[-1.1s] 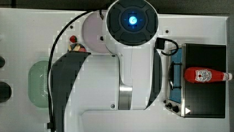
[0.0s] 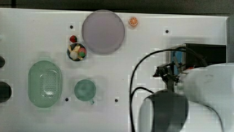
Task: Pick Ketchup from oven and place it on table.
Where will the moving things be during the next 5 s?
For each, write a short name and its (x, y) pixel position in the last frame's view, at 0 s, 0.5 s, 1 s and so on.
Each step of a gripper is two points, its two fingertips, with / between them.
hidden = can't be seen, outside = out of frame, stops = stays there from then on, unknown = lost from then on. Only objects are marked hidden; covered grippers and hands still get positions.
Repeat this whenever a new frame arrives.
red ketchup bottle: (207, 75) (207, 75) (207, 75) (207, 75) (211, 67) hidden hidden hidden (124, 59) hidden hidden
gripper: (174, 101)/(165, 78) (210, 87)/(207, 63) (202, 90)/(201, 71) (207, 85)/(207, 69) (210, 80)/(211, 66) (188, 70)/(183, 53) (122, 54)/(112, 40) (128, 76)/(120, 66) (126, 80)/(119, 71) (126, 78)/(116, 65) (125, 71)/(112, 55)

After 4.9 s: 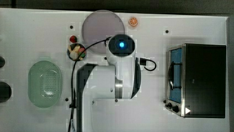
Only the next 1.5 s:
gripper: (125, 76)/(113, 62) (129, 62)/(113, 41) (138, 65)/(122, 44) (132, 70)/(116, 51)

